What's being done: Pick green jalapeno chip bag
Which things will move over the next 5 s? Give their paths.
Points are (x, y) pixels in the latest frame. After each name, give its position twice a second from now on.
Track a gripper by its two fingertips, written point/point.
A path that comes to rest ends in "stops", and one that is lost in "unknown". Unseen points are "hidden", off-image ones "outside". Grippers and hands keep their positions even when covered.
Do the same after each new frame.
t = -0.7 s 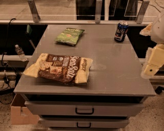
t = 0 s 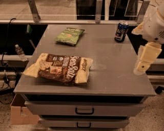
green jalapeno chip bag: (70, 37) (70, 37) (70, 37) (70, 37) (70, 37) (70, 37) (70, 37) (69, 37) (69, 36) (70, 35) (69, 32)
robot gripper: (137, 73)/(132, 32) (118, 63)/(116, 26) (100, 53)/(99, 20) (85, 46)/(86, 16) (73, 43)/(78, 16) (65, 42)/(74, 19) (60, 43)/(71, 24) (59, 41)/(68, 28) (59, 40)/(66, 31) (60, 37)/(65, 31) (59, 32)/(64, 28)

